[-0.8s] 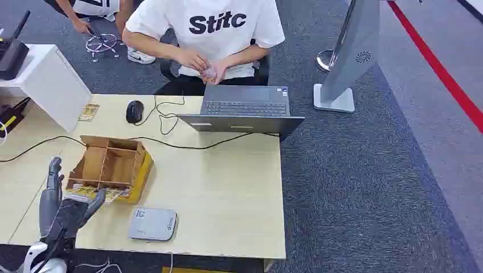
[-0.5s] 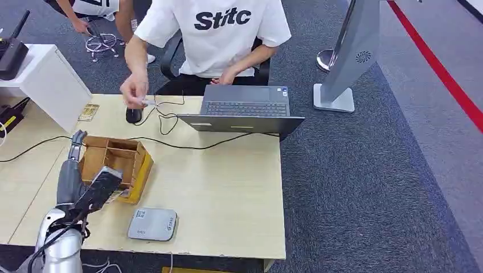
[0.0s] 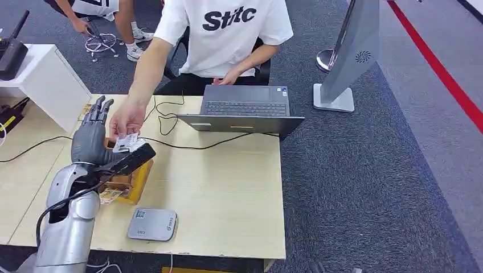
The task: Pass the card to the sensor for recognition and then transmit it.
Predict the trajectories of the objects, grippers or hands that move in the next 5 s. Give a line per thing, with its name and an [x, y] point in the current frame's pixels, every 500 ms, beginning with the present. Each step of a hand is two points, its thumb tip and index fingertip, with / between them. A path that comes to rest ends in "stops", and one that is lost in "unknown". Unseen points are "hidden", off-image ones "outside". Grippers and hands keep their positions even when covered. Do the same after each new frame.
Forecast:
white card: [126, 143] [116, 113] [110, 94] [124, 124] [127, 168] [130, 213] [129, 219] [117, 213] [76, 157] [54, 120] [57, 121]
black wired mouse: [134, 112] [134, 112] [134, 112] [134, 112] hidden hidden hidden [149, 79] [152, 97] [154, 109] [154, 109]
left robot hand: [123, 153]/[111, 100] [114, 119]/[107, 89] [110, 97]/[107, 86] [123, 127]/[120, 118] [128, 171]/[125, 163] [133, 216]/[130, 207] [131, 222]/[128, 214] [122, 213]/[118, 206] [84, 157]/[79, 150] [59, 122]/[53, 114] [58, 126]/[53, 115]
human hand on the left: [123, 136]/[129, 136] [115, 108]/[119, 111] [115, 91]/[114, 95] [143, 111]/[130, 112] outside outside outside [158, 79]/[143, 84] [151, 92]/[136, 102] [91, 108]/[90, 117] [57, 116]/[65, 122]
human hand on the right: [218, 79]/[214, 82] [220, 80]/[214, 82] [220, 79]/[215, 81] [209, 71]/[208, 77] [183, 60]/[181, 67] [158, 50]/[154, 58] [149, 32]/[143, 33] [186, 39]/[182, 40] [216, 59]/[213, 65] [219, 67]/[218, 73] [220, 68]/[218, 75]

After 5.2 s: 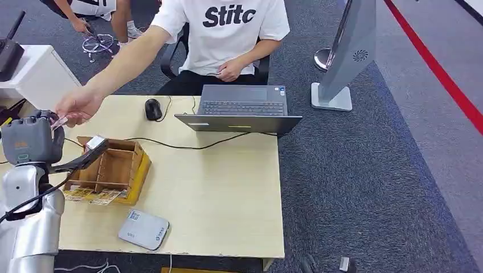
white card: [60, 122] [97, 118] [120, 116] stops
yellow card: [107, 196] [107, 196] [107, 196] [107, 196] [107, 196] [107, 196] [107, 196] [107, 196] [107, 195] [97, 187] hidden
gray card reader: [145, 229] [145, 229] [145, 229] [145, 229] [147, 230] [154, 231] [160, 232] stops
left robot hand: [60, 129]/[54, 116] [83, 178]/[78, 152] [92, 221]/[88, 184] [77, 234]/[72, 194] [76, 222]/[67, 184] [97, 215]/[94, 178] [103, 213]/[102, 175] [104, 205]/[103, 171] [110, 200]/[108, 186] [104, 189]/[102, 179] [78, 148]/[74, 139]
human hand on the left: [59, 118]/[66, 123] [108, 105]/[104, 108] [164, 93]/[156, 96] [204, 84]/[201, 89] [208, 82]/[204, 86] [218, 83]/[210, 85] [220, 80]/[214, 84] [211, 85]/[206, 88] [196, 91]/[190, 94] [200, 92]/[194, 95] [150, 83]/[140, 90]
human hand on the right: [220, 68]/[217, 75] [215, 64]/[215, 71] [212, 57]/[212, 64] [214, 51]/[213, 59] [220, 60]/[218, 67] [228, 74]/[226, 81] [227, 72]/[227, 81] [227, 76]/[227, 82] [209, 78]/[212, 84] [212, 78]/[214, 85] [215, 78]/[217, 86]
background person's hand: [88, 27]/[90, 35] [89, 27]/[90, 34] [90, 26]/[91, 34] [91, 27]/[93, 34] [91, 27]/[93, 34] [91, 25]/[93, 32] [94, 19]/[97, 26] outside outside outside outside

